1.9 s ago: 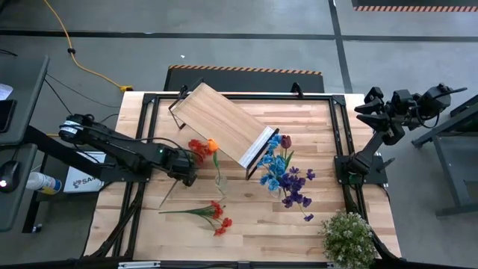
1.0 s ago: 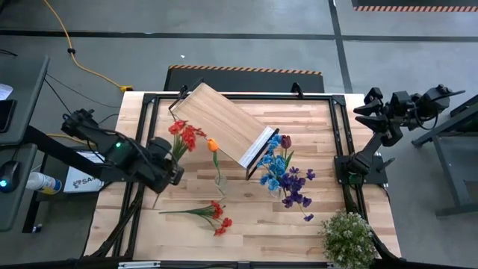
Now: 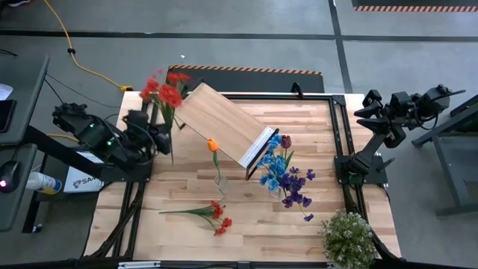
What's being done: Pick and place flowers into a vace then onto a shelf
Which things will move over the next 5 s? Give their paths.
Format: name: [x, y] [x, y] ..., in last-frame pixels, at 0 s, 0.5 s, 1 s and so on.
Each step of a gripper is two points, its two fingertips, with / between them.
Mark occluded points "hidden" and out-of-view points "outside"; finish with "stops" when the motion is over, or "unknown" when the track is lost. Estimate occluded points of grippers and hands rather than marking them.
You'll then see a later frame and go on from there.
red flower bunch: [167, 102] [172, 102] [170, 139] [188, 142] [201, 143] [204, 145] [205, 146] [205, 148] [206, 150] [207, 151] [209, 157]
robot's left gripper: [171, 125]/[172, 126] [179, 126]/[180, 127] [184, 155]/[186, 157] [203, 157]/[204, 159] [210, 161]/[212, 162] [212, 160]/[214, 162] [212, 162]/[213, 163] [212, 164]/[215, 166] [212, 165]/[215, 167] [213, 166]/[216, 168] [211, 166]/[219, 171]

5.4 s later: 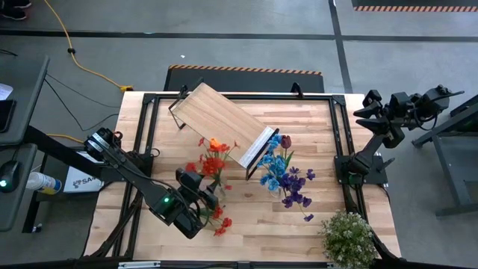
robot's left gripper: [209, 171]/[220, 180] [206, 179]/[218, 190] [205, 194]/[215, 206] [191, 222]/[200, 235] [183, 208]/[189, 224] [184, 205]/[186, 220] [184, 205]/[189, 219] [187, 209]/[191, 223] stops

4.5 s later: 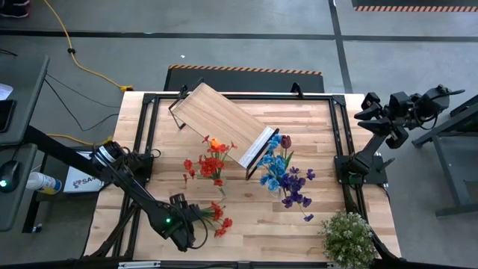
red flower bunch: [208, 217] [208, 218] [208, 219] [206, 220] [214, 220] [224, 207] [237, 200] [249, 192] [260, 184] [269, 174] [256, 163]
robot's left gripper: [187, 211]/[191, 225] [190, 211]/[194, 225] [190, 215]/[192, 224] [188, 228]/[189, 230] [194, 231]/[195, 232] [206, 218]/[207, 220] [219, 208]/[221, 210] [228, 195]/[229, 198] [238, 187]/[240, 189] [248, 172]/[249, 174] [238, 164]/[240, 166]

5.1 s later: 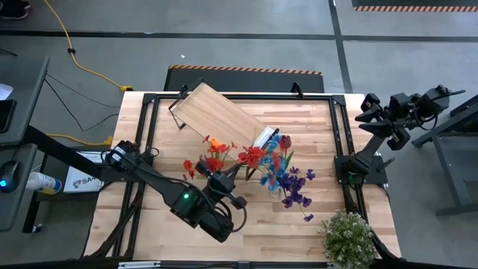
red flower bunch: [253, 161] [246, 161] [244, 161] [245, 162] [245, 165] stops
robot's left gripper: [237, 164]/[239, 166] [233, 164]/[235, 165] [233, 166]/[234, 167] [234, 169]/[235, 170] [233, 169]/[237, 172] [232, 169]/[237, 173] [231, 169]/[237, 173] [231, 170]/[236, 174] [230, 172]/[236, 176] stops

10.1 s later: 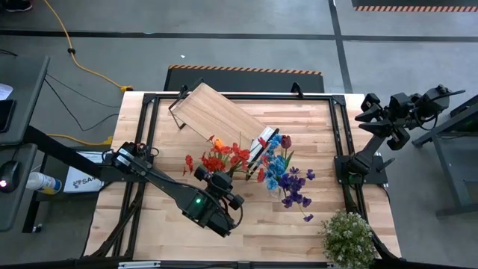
red flower bunch: [240, 161] [239, 161] [239, 162] [239, 164] [238, 167] [238, 168] [237, 168] [236, 169] stops
robot's left gripper: [230, 171]/[232, 173] [228, 170]/[231, 172] [227, 172]/[230, 175] [226, 175]/[229, 177] [227, 177]/[230, 179] [228, 179]/[231, 181] [228, 180]/[231, 183] [228, 179]/[232, 182] [228, 180]/[239, 188] [230, 182]/[241, 192] [233, 183]/[243, 194]

